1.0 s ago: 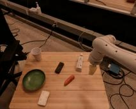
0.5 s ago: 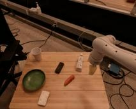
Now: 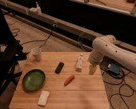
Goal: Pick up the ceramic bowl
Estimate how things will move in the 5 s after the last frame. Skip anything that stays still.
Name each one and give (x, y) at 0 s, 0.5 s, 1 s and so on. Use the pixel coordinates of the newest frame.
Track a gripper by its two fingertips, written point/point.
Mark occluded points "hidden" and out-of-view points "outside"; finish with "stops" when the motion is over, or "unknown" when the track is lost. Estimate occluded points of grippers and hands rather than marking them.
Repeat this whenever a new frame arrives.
robot's right gripper: (90, 75)/(89, 62) (91, 75)/(89, 62) (90, 75)/(89, 62) (86, 73)/(83, 61) (73, 76)/(68, 64) (56, 86)/(48, 73) (55, 87)/(46, 75) (49, 88)/(39, 77) (44, 88)/(35, 79) (45, 90)/(36, 81) (42, 88)/(38, 84)

